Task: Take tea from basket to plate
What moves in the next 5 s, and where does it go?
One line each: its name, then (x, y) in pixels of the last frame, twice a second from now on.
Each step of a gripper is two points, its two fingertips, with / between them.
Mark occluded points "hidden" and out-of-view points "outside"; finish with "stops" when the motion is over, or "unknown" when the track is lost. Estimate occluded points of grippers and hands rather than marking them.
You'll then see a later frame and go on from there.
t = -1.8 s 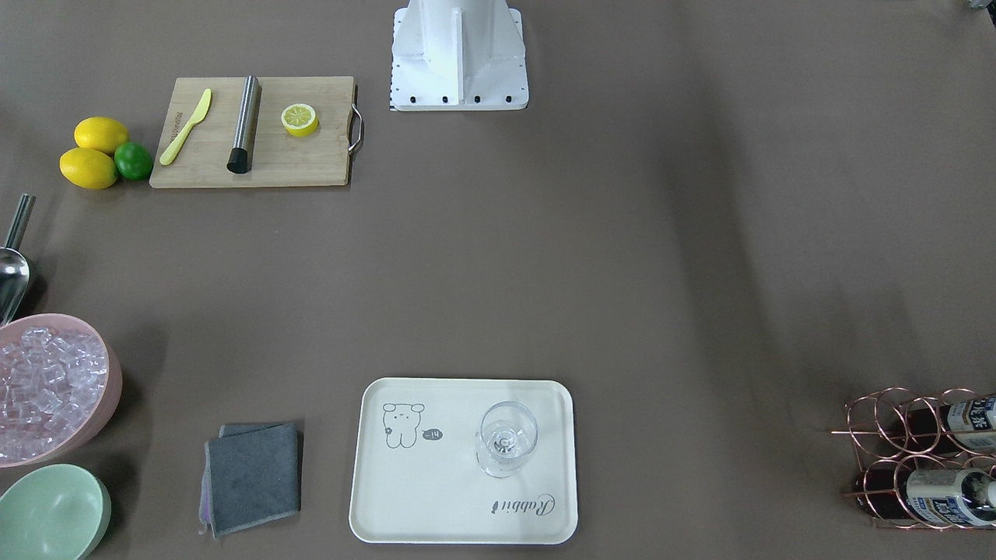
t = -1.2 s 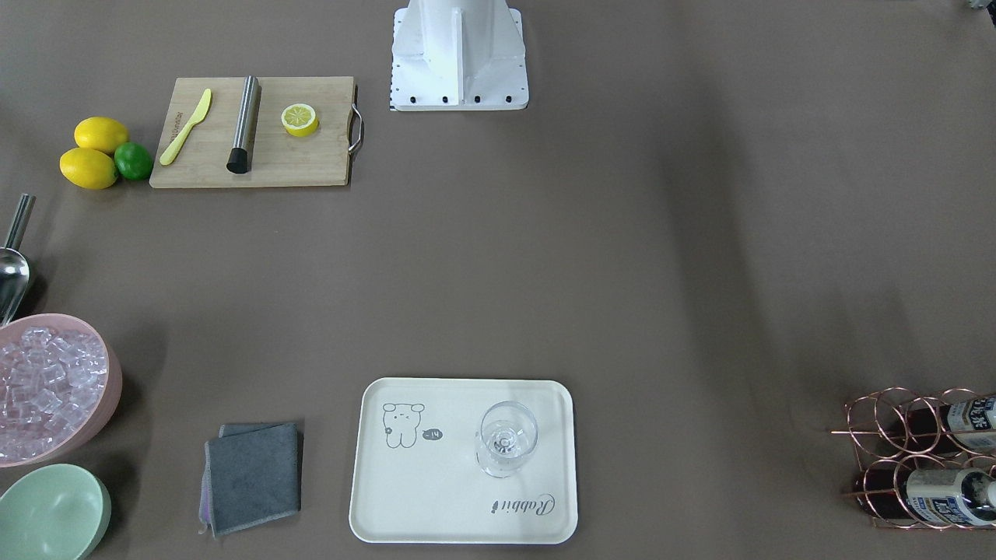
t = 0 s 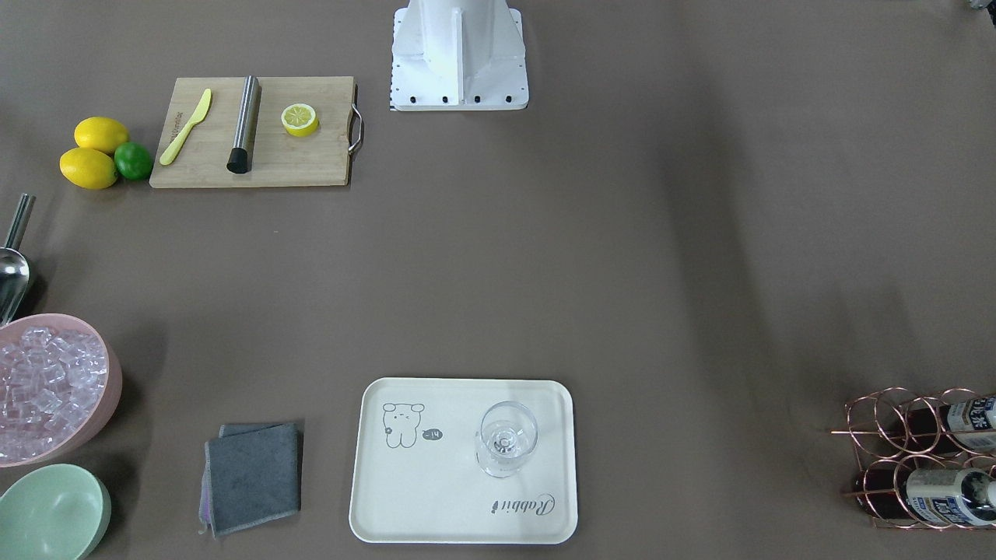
robot's right gripper: outside outside outside outside outside outside (66, 180)/(4, 239) (106, 175)/(54, 242) (118, 180)/(75, 244) (215, 147)/(187, 206) (303, 119)/(287, 177)

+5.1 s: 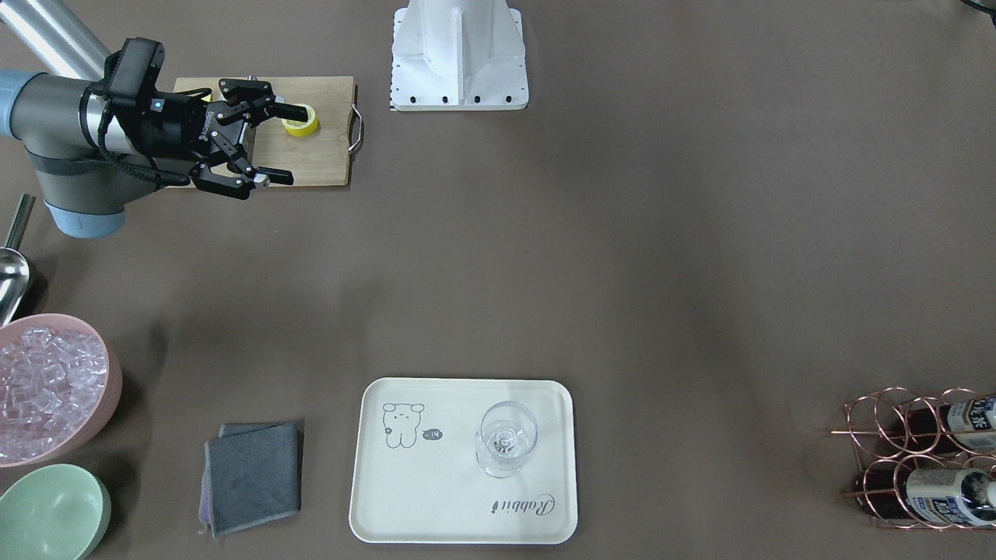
copper wire basket: (938, 457) (921, 416) (903, 375) (794, 322) (664, 267) (538, 218) (461, 236) (457, 231) (455, 225) stops
tea bottle with white cap: (931, 495) (902, 451) (872, 408) (756, 357) (620, 304) (487, 256) (406, 267) (405, 261) (406, 255) stops
tea bottle with white cap: (959, 423) (944, 379) (929, 335) (813, 285) (673, 233) (538, 186) (462, 205) (456, 200) (452, 194) stops
tea bottle with white cap: hidden hidden (990, 408) (878, 356) (740, 293) (606, 237) (525, 261) (521, 248) (520, 234) (518, 224) (519, 225)
robot's left gripper: outside outside outside (859, 180)/(870, 192) (657, 112)/(665, 122) (559, 143)/(564, 154) (487, 147)/(491, 157) (452, 144)/(455, 154) stops
robot's right gripper: (308, 118)/(293, 176) (333, 119)/(323, 173) (333, 118)/(323, 171) (332, 117)/(322, 171) (332, 117)/(322, 171) (331, 118)/(320, 172) (330, 118)/(319, 172) (328, 119)/(317, 173) (329, 123)/(317, 177) (329, 151)/(308, 207) (338, 199)/(306, 255)

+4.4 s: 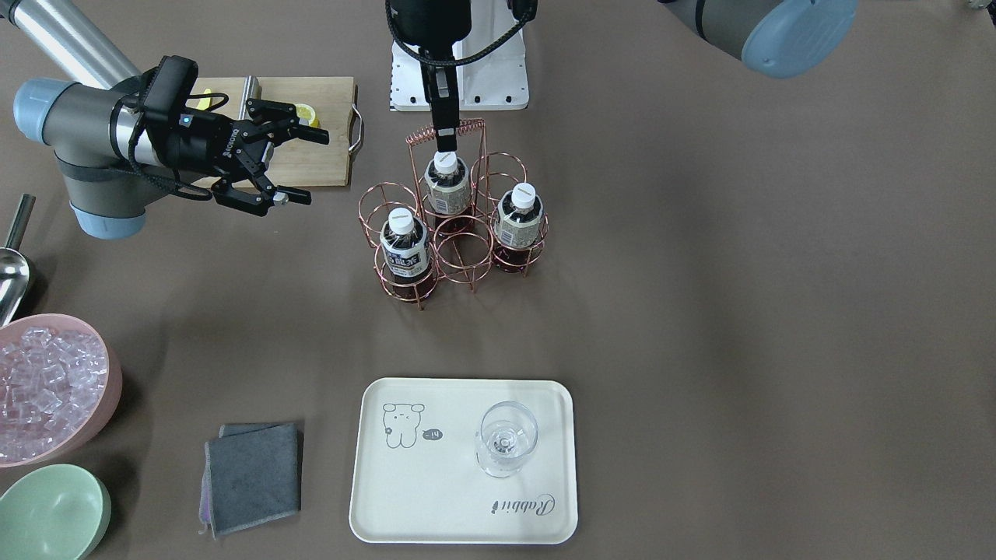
copper wire basket: (453, 221) (453, 221) (454, 221) (454, 221) (454, 221) (454, 221) (454, 221) (455, 221) (455, 221) (439, 230) (545, 250)
tea bottle with white cap: (406, 250) (407, 252) (407, 255) (408, 257) (408, 257) (407, 254) (404, 247) (391, 237) (361, 231) (290, 336) (307, 435)
tea bottle with white cap: (448, 190) (449, 190) (449, 190) (450, 190) (450, 190) (450, 190) (449, 190) (449, 190) (451, 192) (447, 200) (550, 216)
tea bottle with white cap: (518, 224) (519, 225) (519, 226) (520, 227) (520, 227) (520, 227) (519, 227) (519, 228) (519, 232) (511, 256) (623, 271)
robot's left gripper: (447, 142)/(449, 153) (449, 143)/(450, 153) (448, 143)/(450, 153) (448, 141)/(450, 151) (448, 141)/(449, 151) (448, 141)/(450, 151) (448, 142)/(450, 152) (451, 143)/(452, 153) (453, 143)/(455, 153) (480, 138)/(484, 149) (591, 153)/(598, 165)
robot's right gripper: (330, 141)/(312, 196) (331, 187)/(300, 243) (374, 224)/(343, 280) (415, 212)/(388, 267) (424, 207)/(400, 260) (426, 223)/(415, 249) (424, 220)/(415, 241) (419, 188)/(407, 211) (372, 172)/(355, 199) (297, 296)/(271, 325) (301, 443)/(270, 472)

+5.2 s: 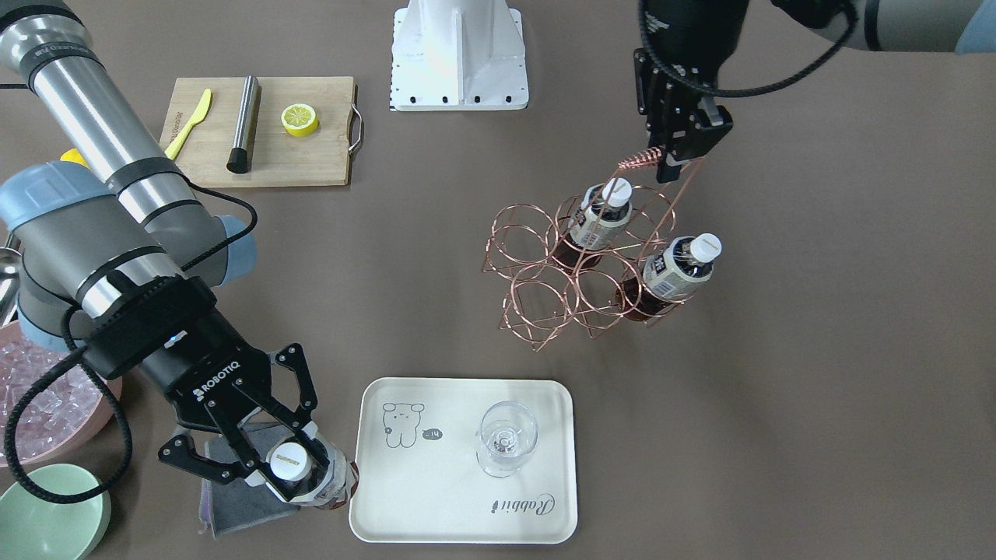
copper wire basket: (588, 258) (714, 316) (862, 413) (933, 431) (963, 424) (964, 413) stops
tea bottle with white cap: (314, 474) (360, 461) (391, 442) (399, 431) (400, 425) stops
tea bottle with white cap: (593, 222) (716, 280) (868, 371) (943, 391) (978, 386) (980, 378) stops
tea bottle with white cap: (669, 277) (792, 340) (940, 443) hidden hidden hidden hidden hidden hidden hidden hidden
robot's left gripper: (650, 166)/(659, 179) (799, 227)/(809, 242) outside outside outside outside outside outside outside outside outside
robot's right gripper: (322, 466)/(291, 495) (383, 457)/(357, 481) (409, 436)/(385, 457) (412, 419)/(389, 439) (411, 413)/(388, 433) (413, 410)/(390, 430) (418, 403)/(388, 428) (426, 371)/(366, 424) (379, 376)/(311, 441) (311, 354)/(251, 417) (229, 327)/(164, 374)

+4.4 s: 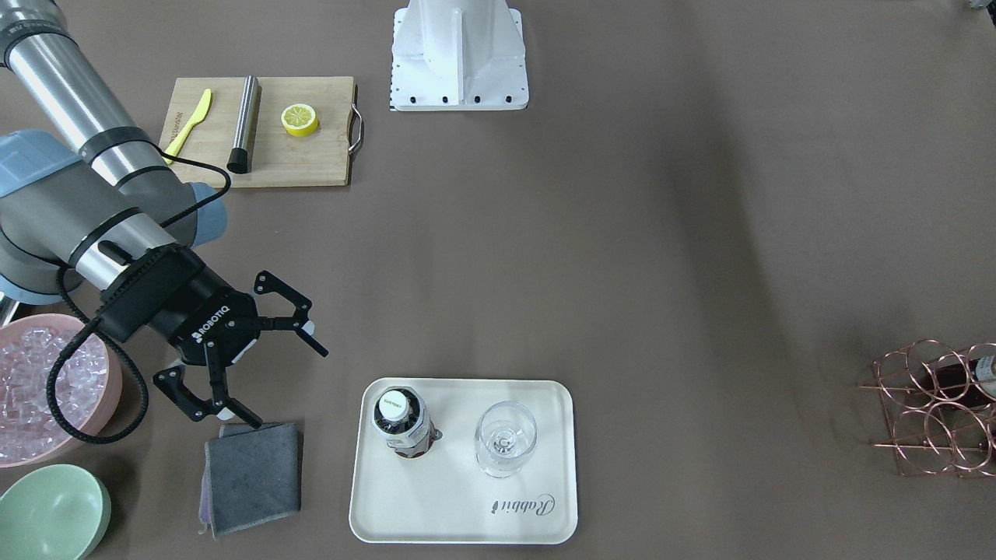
robot's left gripper: outside outside outside outside/(994, 175) outside/(991, 163) stops
robot's right gripper: (328, 360)/(266, 426) (254, 335)/(192, 387) (134, 313)/(64, 333) (31, 292)/outside outside outside outside outside stops

